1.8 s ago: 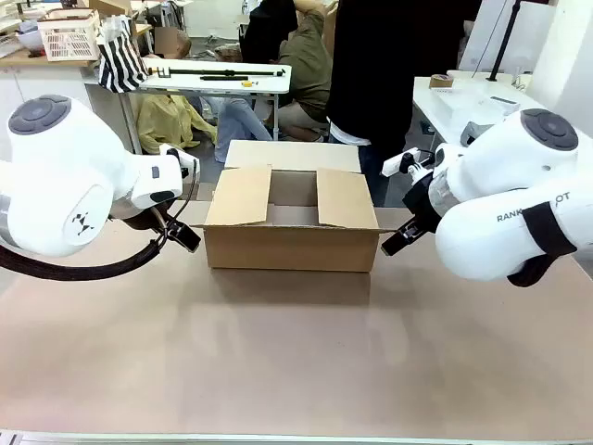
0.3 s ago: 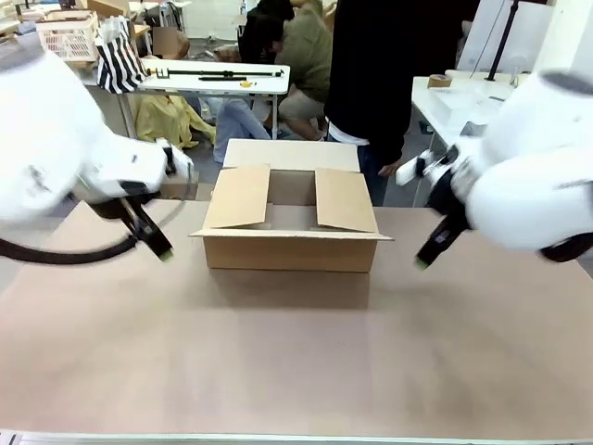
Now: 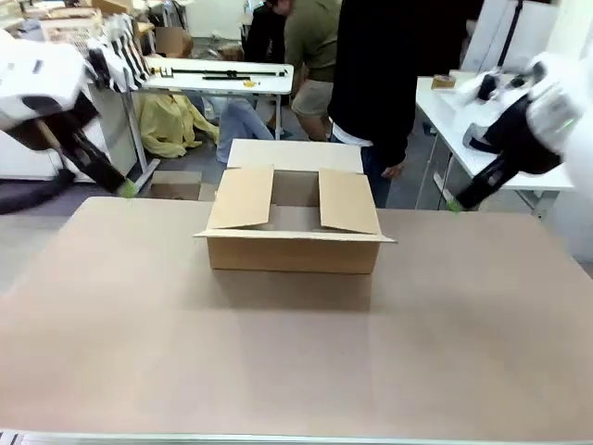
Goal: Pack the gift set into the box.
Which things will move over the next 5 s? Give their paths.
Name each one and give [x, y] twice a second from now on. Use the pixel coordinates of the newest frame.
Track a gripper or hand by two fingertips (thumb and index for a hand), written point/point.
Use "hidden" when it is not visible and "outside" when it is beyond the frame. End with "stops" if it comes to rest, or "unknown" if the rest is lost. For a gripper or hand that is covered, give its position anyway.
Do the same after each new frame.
hand on the left: [394, 175]/[383, 176] [391, 176]/[380, 177] [393, 183]/[381, 184] [391, 184]/[379, 185] [384, 168]/[371, 169] [385, 162]/[372, 163] [398, 171]/[385, 173] [400, 177]/[387, 178] [401, 175]/[388, 176] [473, 115]/[472, 125] [496, 123]/[493, 135]
hand on the right: outside outside outside outside outside [476, 89]/[484, 92] [462, 84]/[469, 87] [454, 93]/[460, 98] [455, 94]/[462, 100] outside [445, 81]/[451, 82]
robot's left gripper: [126, 191]/[98, 159] [118, 171]/[88, 139] [84, 137]/[79, 112] outside outside outside [23, 112]/[34, 116] [253, 131]/[211, 114] [301, 164]/[257, 150] [308, 174]/[265, 159] [317, 170]/[275, 161]
robot's right gripper: [482, 174]/[450, 201] [492, 154]/[457, 180] [500, 125]/[481, 140] [591, 157]/outside stops

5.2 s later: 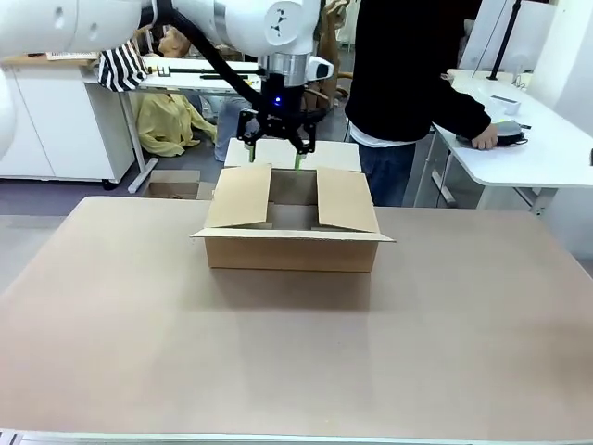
brown cardboard box: [291, 211] [291, 211] [291, 211] [291, 211] [291, 211] [291, 211] [288, 210] [285, 209] [285, 209] [282, 207] [278, 207]
grey CAMPUS pouch: [492, 133] [496, 79] hidden [453, 101] [452, 103] [452, 103] [452, 103] hidden [452, 103] stops
yellow and black highlighter: [515, 125] [515, 125] [515, 125] [515, 125] [515, 125] [515, 128] hidden [476, 116] hidden hidden hidden
hand on the left: [496, 137]/[490, 148] [519, 60]/[517, 75] outside outside [521, 108]/[524, 112] [516, 125]/[524, 130] [521, 100]/[528, 102] [479, 112]/[475, 118] [482, 107]/[478, 110] [508, 95]/[514, 99] [506, 102]/[516, 106]
robot's left gripper: [298, 171]/[257, 163] [289, 178]/[248, 171] [299, 184]/[261, 178] [287, 193]/[251, 183] [268, 192]/[232, 180] [270, 183]/[233, 171] [259, 174]/[222, 163] [239, 160]/[200, 150] [225, 163]/[185, 155] [200, 165]/[158, 165] [198, 169]/[159, 175]

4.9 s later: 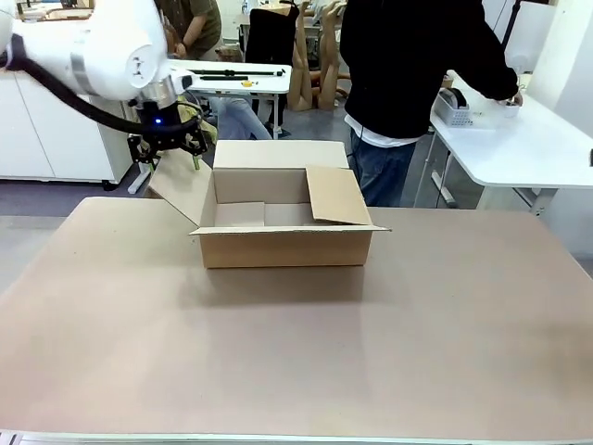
white digital clock: [504, 106] [498, 110] [492, 114] [486, 118] [484, 117] [481, 116] [480, 115] [480, 115] hidden hidden hidden
hand on the left: [508, 102]/[518, 106] [500, 104]/[509, 108] [493, 107]/[501, 110] [487, 108]/[495, 111] [485, 108]/[488, 115] [482, 108]/[482, 118] [474, 111]/[471, 123] [441, 118]/[435, 129] outside [410, 158]/[404, 166] outside
robot's right gripper: [591, 159]/outside [591, 159]/outside [591, 159]/outside [522, 140]/[511, 127] [434, 132]/[412, 139] [416, 128]/[383, 129] [323, 145]/[281, 155] [329, 156]/[287, 168] [319, 188]/[280, 196] [329, 191]/[290, 199] [348, 190]/[311, 200]

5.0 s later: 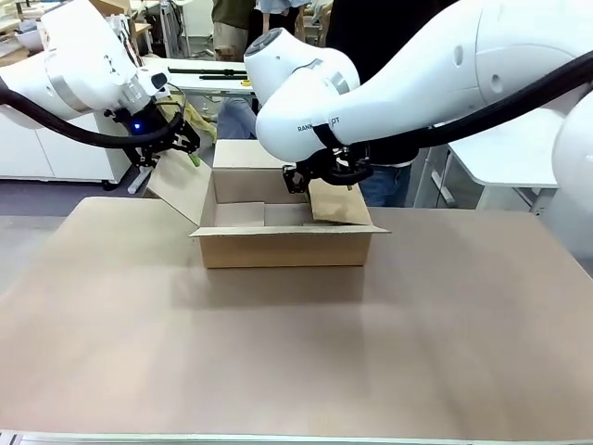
white plastic basket: hidden hidden hidden hidden hidden [445, 105] [431, 106] [389, 108] [347, 107] [316, 111] [293, 139]
grey CAMPUS pouch: hidden hidden hidden hidden hidden hidden hidden [365, 101] [341, 98] [314, 101] [293, 124]
white digital clock: hidden hidden hidden hidden hidden [455, 108] hidden [359, 118] [329, 116] [298, 119] [272, 145]
yellow and black highlighter: hidden hidden hidden hidden hidden hidden hidden hidden [360, 121] [335, 126] [315, 155]
hand on the left: outside [402, 173]/[390, 179] outside [483, 111]/[473, 123] [474, 110]/[466, 122] [451, 106]/[445, 116] [420, 100]/[415, 112] [362, 96]/[356, 109] [298, 92]/[294, 103] [262, 90]/[254, 99] [232, 112]/[223, 119]
hand on the right: outside outside outside outside outside outside outside [401, 85]/[408, 95] [386, 90]/[394, 97] [371, 92]/[378, 102] [355, 115]/[364, 124]
robot's right gripper: [348, 190]/[311, 200] [351, 188]/[314, 198] [368, 165]/[329, 177] [402, 153]/[361, 165] [405, 156]/[363, 167] [408, 170]/[366, 176] [422, 189]/[382, 184] [422, 201]/[385, 191] stops

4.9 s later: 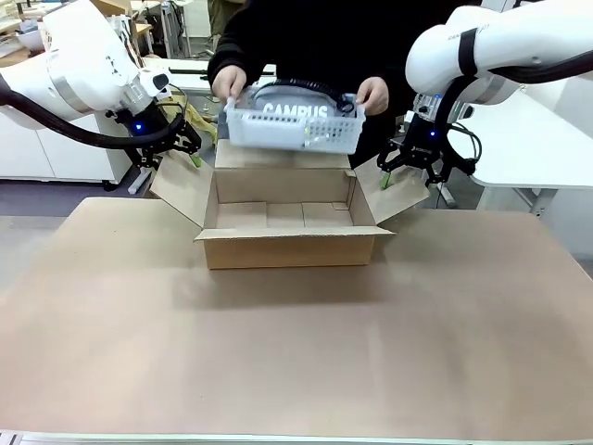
white plastic basket: [295, 124] [287, 198] [287, 211] stops
grey CAMPUS pouch: [295, 109] [285, 181] [286, 202] stops
white digital clock: [273, 130] [265, 208] [268, 228] stops
yellow and black highlighter: [317, 139] [307, 218] [314, 225] stops
hand on the left: [234, 96]/[225, 103] [224, 176]/[213, 185] [230, 197]/[220, 207] outside outside outside outside outside outside [200, 181]/[190, 192] [207, 173]/[197, 187]
hand on the right: [359, 102]/[366, 111] [341, 165]/[354, 177] [337, 185]/[351, 200] outside outside outside outside outside outside [378, 184]/[389, 191] [364, 170]/[377, 183]
robot's left gripper: [199, 167]/[164, 176] [199, 167]/[164, 176] [199, 167]/[164, 176] [199, 167]/[164, 176] [199, 167]/[164, 176] [199, 167]/[164, 176] [199, 167]/[164, 176] [199, 167]/[164, 176] [190, 141]/[154, 148] [126, 94]/[109, 108] [81, 128]/[85, 148]
robot's right gripper: [422, 197]/[384, 188] [422, 197]/[384, 188] [422, 197]/[384, 188] [422, 197]/[384, 188] [422, 197]/[384, 188] [422, 197]/[384, 188] [422, 197]/[384, 188] [422, 197]/[384, 188] [433, 175]/[394, 164] [493, 165]/[467, 131] [534, 178]/[537, 124]

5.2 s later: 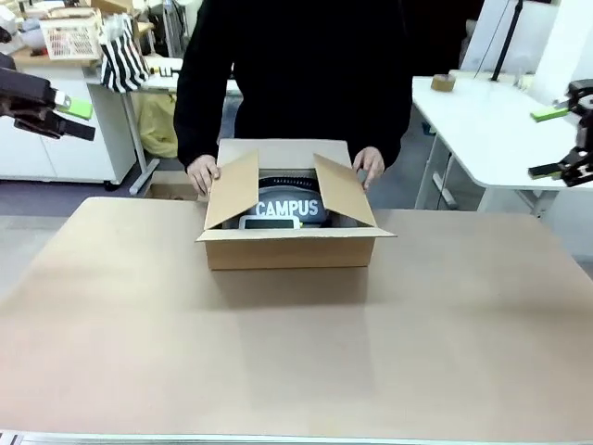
brown cardboard box: [289, 209] [289, 204] [288, 214] [288, 221] [289, 221] [289, 221] [287, 225] [286, 231] [293, 234] [296, 248] [296, 248]
hand on the left: [219, 176]/[210, 190] [233, 179]/[223, 184] [236, 177]/[216, 188] [252, 172]/[222, 185] [268, 181]/[261, 193] [272, 190]/[264, 207] [266, 199]/[249, 225] [261, 189]/[231, 214] [258, 167]/[244, 182] [265, 179]/[257, 193] [264, 179]/[257, 193]
hand on the right: [355, 171]/[365, 188] [347, 183]/[353, 189] [333, 177]/[339, 187] [308, 172]/[318, 187] [297, 171]/[313, 187] [298, 171]/[310, 185] [303, 175]/[309, 189] [300, 174]/[309, 190] [292, 166]/[307, 183] [314, 195]/[335, 204] [314, 197]/[335, 205]

